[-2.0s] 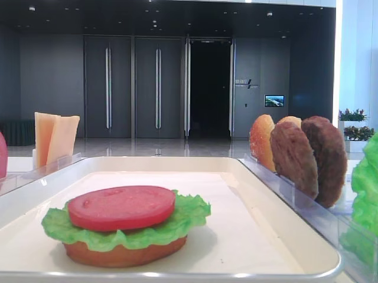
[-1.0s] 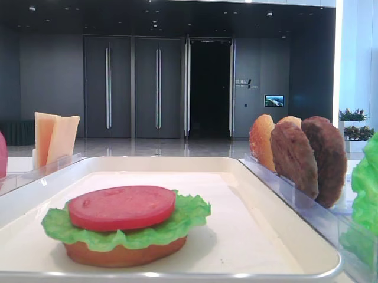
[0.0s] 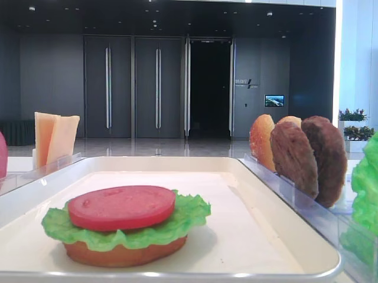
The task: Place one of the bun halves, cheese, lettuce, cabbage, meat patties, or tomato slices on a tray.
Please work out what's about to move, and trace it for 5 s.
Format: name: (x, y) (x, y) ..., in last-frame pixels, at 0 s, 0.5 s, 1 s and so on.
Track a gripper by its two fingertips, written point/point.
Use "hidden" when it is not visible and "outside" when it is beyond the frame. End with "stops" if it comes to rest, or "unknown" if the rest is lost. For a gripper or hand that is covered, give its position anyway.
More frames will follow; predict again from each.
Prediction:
robot's right gripper: outside outside outside outside (275, 68)/(325, 71) (258, 92)/(308, 93) (251, 92)/(301, 96) (243, 118)/(294, 118) (252, 126)/(300, 124) (250, 143)/(297, 139) (265, 144)/(298, 138)

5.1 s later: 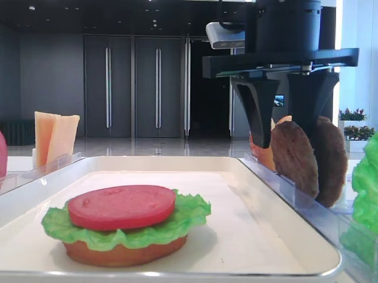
brown meat patty: (294, 161) (299, 160) (294, 113) (289, 67) (286, 37) (314, 18) (373, 8) (345, 5) (112, 2) (111, 23) (103, 79)
robot's right gripper: (265, 145)/(297, 140) (281, 143)/(292, 141) (284, 139)/(294, 137) (275, 65)/(286, 65) (276, 12)/(286, 12) outside outside outside outside outside (127, 61)/(139, 74)

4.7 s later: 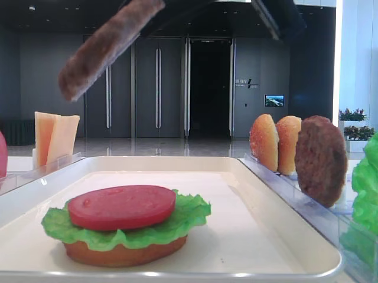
brown meat patty: (111, 48) (96, 104) (102, 139) (107, 161) (95, 157) (93, 155) (97, 154) (108, 148) (115, 148) (122, 154) (123, 152)
robot's right gripper: (128, 14)/(142, 30) (115, 75)/(128, 89) (124, 105)/(136, 118) (126, 119)/(137, 132) (116, 121)/(127, 135) (114, 118)/(125, 132) (113, 118)/(124, 132) (135, 112)/(145, 126) (136, 113)/(146, 128) (137, 114)/(147, 129) (140, 118)/(150, 132)

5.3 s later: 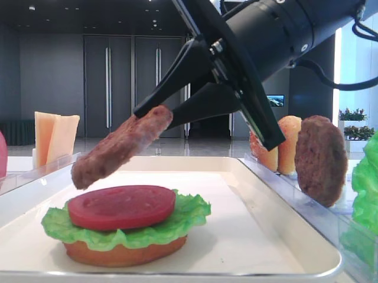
brown meat patty: (122, 147) (115, 152) (111, 158) (116, 163) (121, 170) (126, 178) (132, 185) (133, 189) (133, 192) stops
robot's right gripper: (140, 116)/(149, 129) (138, 117)/(148, 130) (129, 125)/(140, 138) (133, 130)/(144, 142) (135, 132)/(145, 144) (121, 117)/(159, 159) (119, 118)/(170, 169) (135, 106)/(187, 152) (179, 56)/(229, 94) (239, 0)/(286, 22) outside

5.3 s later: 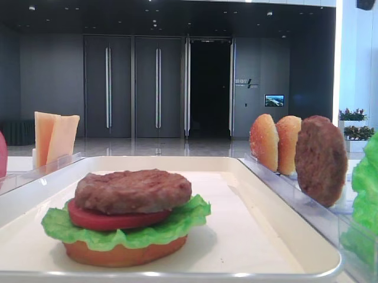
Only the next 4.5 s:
robot's right gripper: (375, 7)/outside outside outside outside outside outside outside outside stops

